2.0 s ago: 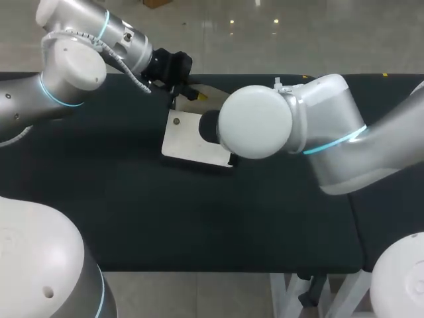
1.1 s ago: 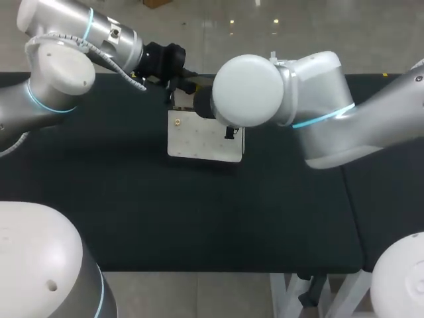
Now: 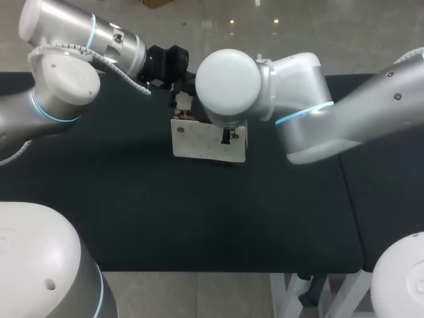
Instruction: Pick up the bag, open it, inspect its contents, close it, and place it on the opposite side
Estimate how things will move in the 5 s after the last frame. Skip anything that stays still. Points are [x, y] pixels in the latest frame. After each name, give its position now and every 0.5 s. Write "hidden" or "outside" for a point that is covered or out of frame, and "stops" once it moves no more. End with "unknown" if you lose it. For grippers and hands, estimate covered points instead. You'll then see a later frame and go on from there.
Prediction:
robot's right gripper: [230, 115] [230, 121] [229, 123] [228, 129] [228, 130] [228, 130] [226, 125] [226, 118] stops

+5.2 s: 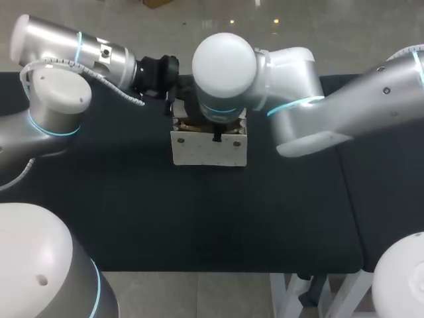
white handbag: [209, 126] [209, 125] [209, 126] [206, 134] [203, 140] [201, 144] [200, 148] [200, 154] stops
robot's left gripper: [201, 93] [204, 93] [204, 93] [205, 102] [202, 110] [202, 110] [202, 118] [199, 125] stops
robot's right gripper: [222, 116] [225, 113] [228, 111] [230, 126] [226, 139] [228, 141] [216, 163] [215, 173] [222, 171] stops

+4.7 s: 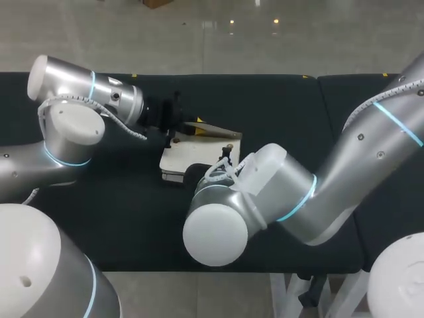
robot's left gripper: [201, 127] [201, 129] [199, 136] [197, 135] [191, 136] [189, 147] [188, 150] [192, 149] [189, 147] [190, 149] [183, 138]

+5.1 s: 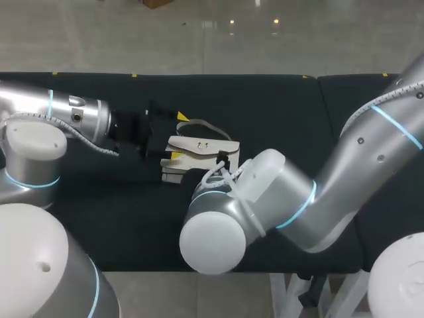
robot's left gripper: [181, 136] [172, 133] [164, 132] [168, 123] [170, 122] [170, 122] [163, 130] [159, 139] [161, 139] [162, 141] [166, 140]
robot's right gripper: [221, 172] [224, 155] [237, 142] [242, 137] [258, 122] [259, 121] [257, 126] [248, 134] [247, 141] [247, 144] [243, 146]

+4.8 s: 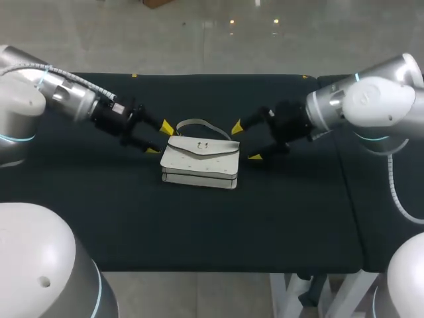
white handbag: [200, 158] [202, 158] [203, 158] [202, 159] [201, 160] [201, 160] [201, 160] [200, 160] [200, 160] [180, 154] [150, 138]
robot's left gripper: [162, 140] [170, 141] [172, 145] [173, 146] [171, 148] [169, 147] [166, 154] [165, 156] [165, 156] [145, 146] [115, 130]
robot's right gripper: [245, 145] [239, 149] [238, 153] [239, 154] [240, 155] [244, 152] [262, 146] [272, 141] [271, 141] [300, 125] [332, 111]

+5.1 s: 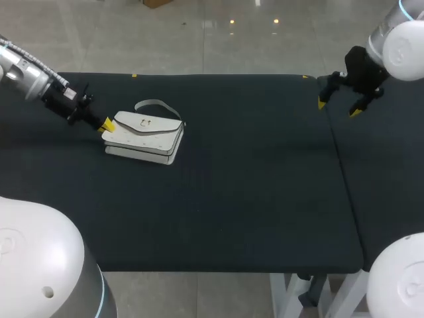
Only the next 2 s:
white handbag: [144, 135] [121, 122] [101, 109] [89, 103] [77, 97]
robot's left gripper: [109, 128] [87, 116] [67, 107] [53, 101] [43, 97]
robot's right gripper: [337, 109] [341, 107] [341, 106] [356, 101] [357, 99]

